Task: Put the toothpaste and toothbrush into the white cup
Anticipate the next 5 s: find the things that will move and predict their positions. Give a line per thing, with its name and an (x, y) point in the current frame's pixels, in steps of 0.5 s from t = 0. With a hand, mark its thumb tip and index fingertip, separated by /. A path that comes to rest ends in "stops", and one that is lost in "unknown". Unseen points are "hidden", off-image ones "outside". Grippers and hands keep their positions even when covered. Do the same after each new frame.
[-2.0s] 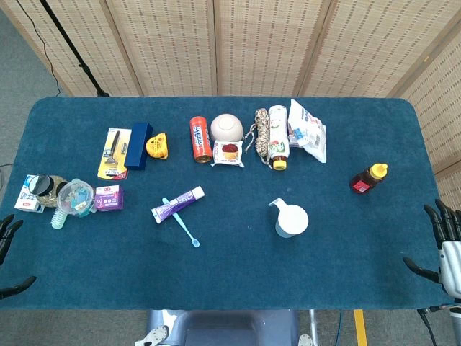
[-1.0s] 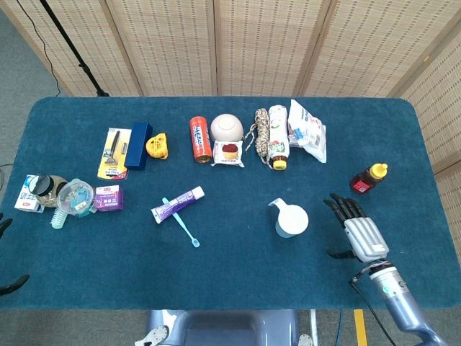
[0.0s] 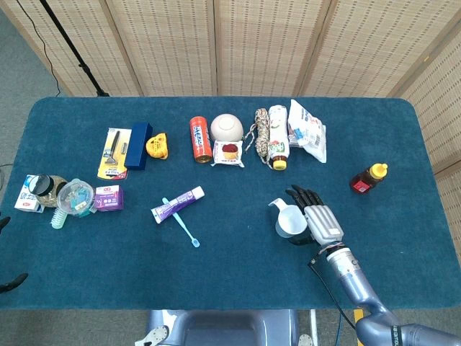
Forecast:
white cup: (290, 220) (287, 221) (281, 221) (251, 216) (227, 218) (220, 224) (223, 224) (225, 225) (227, 225) stops
right robot hand: (290, 241)/(286, 190) (280, 239)/(275, 199) (272, 236)/(266, 201) (245, 230)/(235, 197) (223, 233)/(211, 200) (217, 239)/(204, 206) (219, 239)/(206, 206) (221, 240)/(208, 207) (224, 240)/(209, 201) (247, 228)/(233, 189) (303, 213)/(295, 167)

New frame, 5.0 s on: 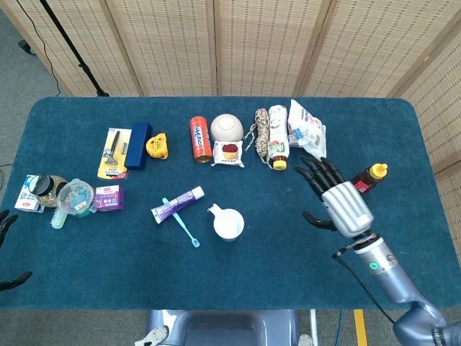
purple toothpaste tube: (177, 205) (177, 205) (177, 205) (177, 205) (177, 205) (177, 202) (176, 195) (176, 195) (175, 196) (168, 197) (165, 190)
left robot hand: (32, 272)/(17, 216) (55, 252)/(53, 197) (91, 238)/(99, 186) (139, 230)/(149, 180) (169, 227)/(180, 178) (174, 213)/(181, 169) (172, 208)/(182, 169) (178, 211)/(195, 174) (182, 207)/(197, 183) (179, 202)/(189, 184) (174, 196)/(182, 179)
right robot hand: (303, 213)/(295, 167) (385, 253)/(401, 199) (385, 265)/(402, 210) (383, 265)/(399, 210) (383, 264)/(399, 209) (380, 265)/(395, 209) (377, 266)/(391, 211) (376, 267)/(389, 211) (376, 266)/(389, 210) (374, 267)/(386, 211) (372, 268)/(383, 212)

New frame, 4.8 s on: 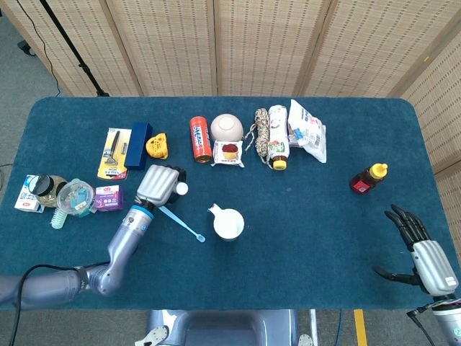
purple toothpaste tube: (164, 193) (168, 186) (185, 198) (208, 216) (218, 222) (220, 223) (224, 221) stops
left robot hand: (175, 198)/(184, 180) (172, 193)/(177, 178) (186, 206)/(190, 193) (208, 223)/(213, 211) (219, 228)/(223, 217) (221, 229)/(224, 219) (220, 228)/(231, 210) (204, 224)/(219, 189) (171, 223)/(186, 191) (160, 225)/(174, 204) (170, 226)/(181, 212)

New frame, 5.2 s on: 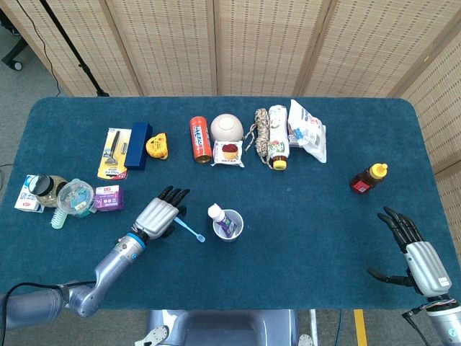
light blue toothbrush: (180, 222) (180, 222) (181, 223) (181, 223) (176, 216) (171, 206) (175, 202) (196, 218) (221, 228) (236, 229) (242, 224)
left robot hand: (174, 226)/(184, 214) (178, 226)/(185, 218) (179, 226)/(184, 221) (180, 226)/(184, 221) (176, 219)/(179, 215) (172, 210)/(176, 205) (177, 209)/(182, 203) (196, 226)/(202, 219) (219, 236)/(225, 227) (236, 235)/(240, 227) (238, 231)/(251, 215)

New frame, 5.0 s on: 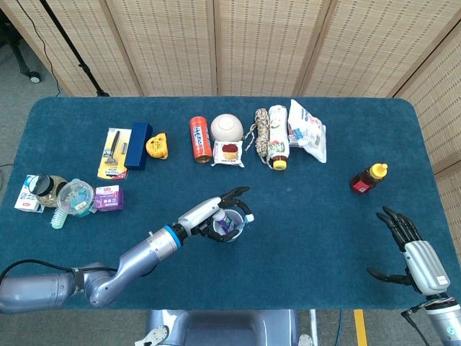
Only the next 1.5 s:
light blue toothbrush: (242, 224) (235, 214) stops
left robot hand: (238, 231)/(251, 215) (238, 230)/(254, 210) (218, 221)/(231, 174) (127, 217)/(126, 172)

